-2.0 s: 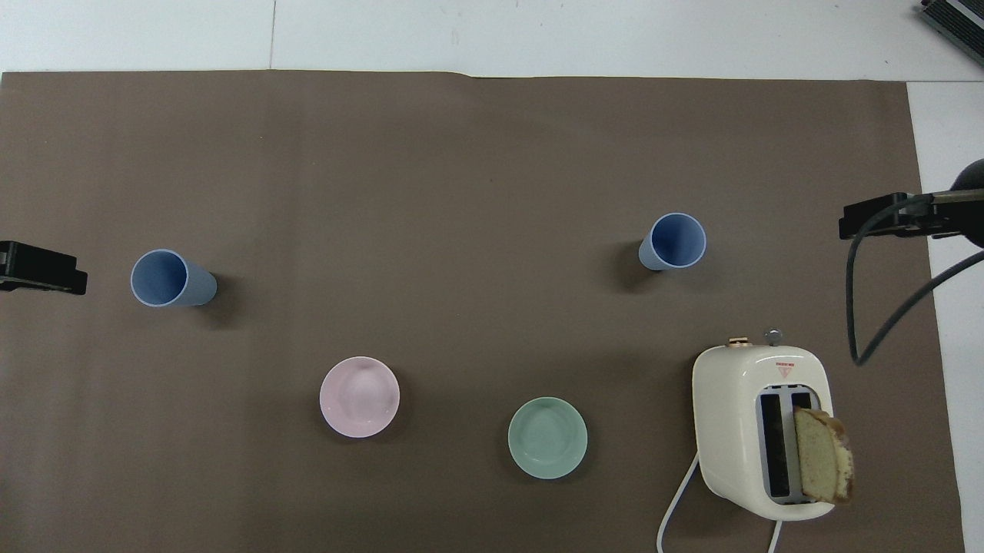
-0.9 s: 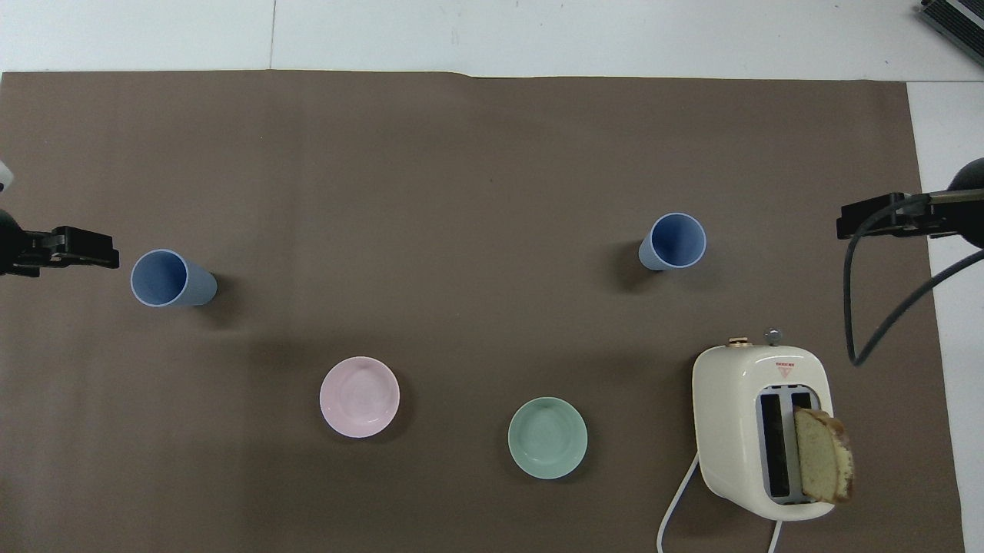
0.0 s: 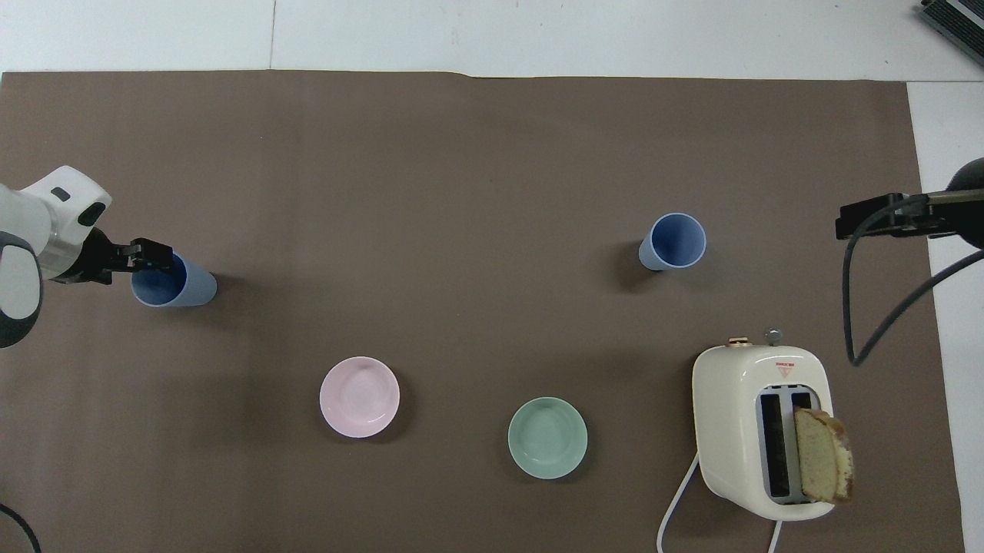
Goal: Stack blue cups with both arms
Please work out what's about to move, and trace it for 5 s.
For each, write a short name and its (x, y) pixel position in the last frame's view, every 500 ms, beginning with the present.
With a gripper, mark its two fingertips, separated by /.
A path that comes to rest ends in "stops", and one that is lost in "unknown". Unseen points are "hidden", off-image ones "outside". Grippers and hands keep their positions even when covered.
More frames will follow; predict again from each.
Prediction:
blue cup: (172, 280) (172, 279) (172, 240) (267, 196) (398, 222) (441, 247) (457, 261) stops
robot's left gripper: (161, 265)/(100, 275) (157, 270)/(133, 274) (140, 240)/(137, 241) (242, 203)/(240, 204) (383, 232)/(380, 233) (417, 253)/(415, 254) (434, 267)/(431, 267) (438, 267)/(435, 268) (454, 260)/(410, 270) (395, 225)/(332, 242) (297, 224)/(223, 237)
robot's right gripper: (931, 228)/(844, 229) (931, 228)/(844, 229) (931, 228)/(843, 230) (930, 228)/(843, 230) (930, 228)/(843, 230) (930, 228)/(842, 230) (929, 228)/(842, 230) (929, 228)/(842, 230) (929, 228)/(842, 230) (927, 228)/(840, 230) (888, 215)/(808, 217)

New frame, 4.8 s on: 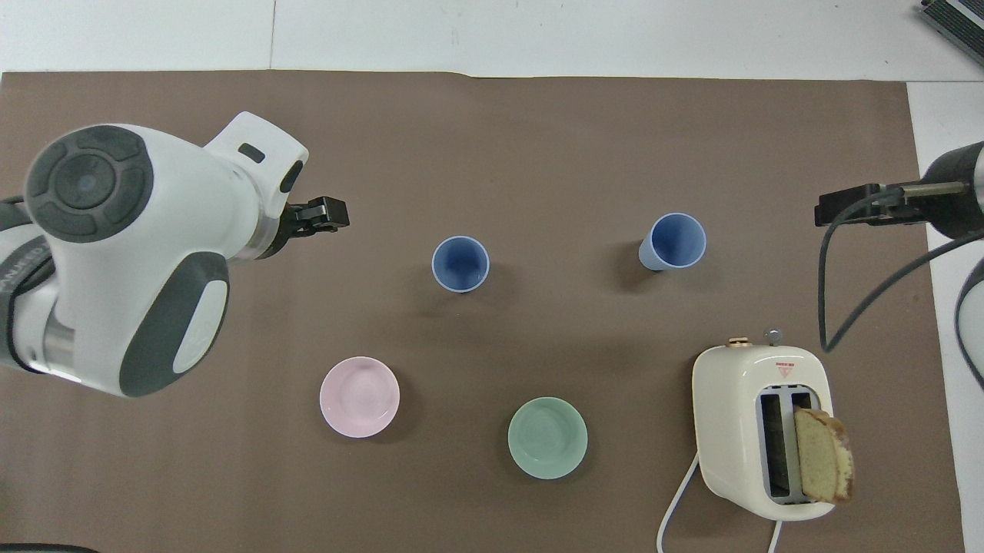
blue cup: (673, 243) (673, 243) (673, 243) (673, 243) (673, 243) (673, 242) (649, 229) (570, 218) (500, 216) (462, 230) (462, 240)
robot's left gripper: (324, 221)/(253, 236) (233, 235)/(156, 241) (128, 271)/(45, 266) (77, 277)/outside (64, 274)/outside (68, 280)/outside (70, 289)/outside stops
robot's right gripper: (904, 214)/(821, 216) (852, 218)/(778, 221) (763, 223)/(701, 229) (738, 227)/(681, 232) (730, 235)/(675, 240) (700, 239)/(684, 241) (687, 226)/(685, 226) (628, 203)/(625, 203) (523, 227)/(520, 227) (495, 239)/(492, 239) (492, 248)/(489, 248)

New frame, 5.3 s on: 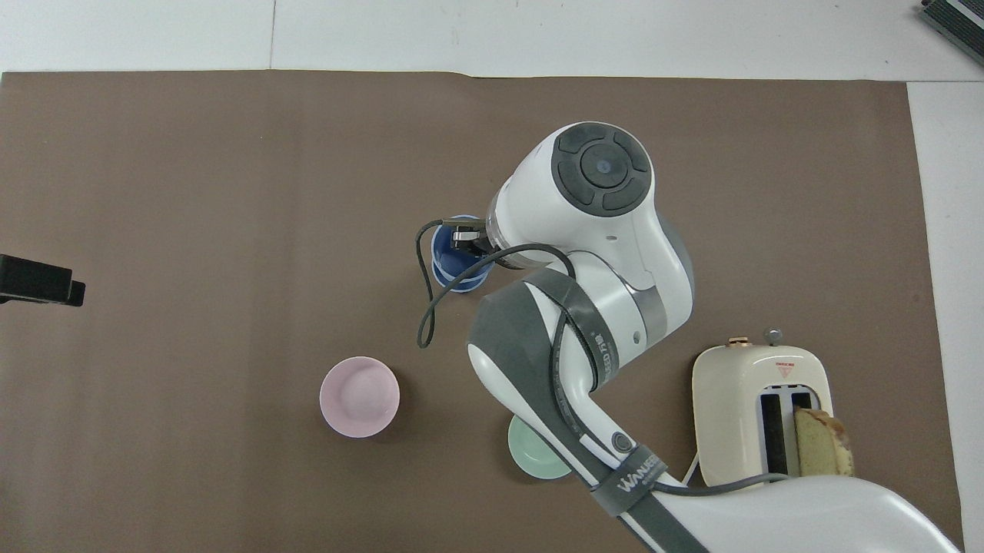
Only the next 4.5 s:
robot's right gripper: (493, 256)/(491, 256) (493, 260)/(491, 259) (492, 260)/(489, 260) (508, 259)/(473, 255) (552, 222)/(491, 210) (658, 188)/(591, 177) (828, 188)/(745, 187) (886, 213)/(802, 219) stops

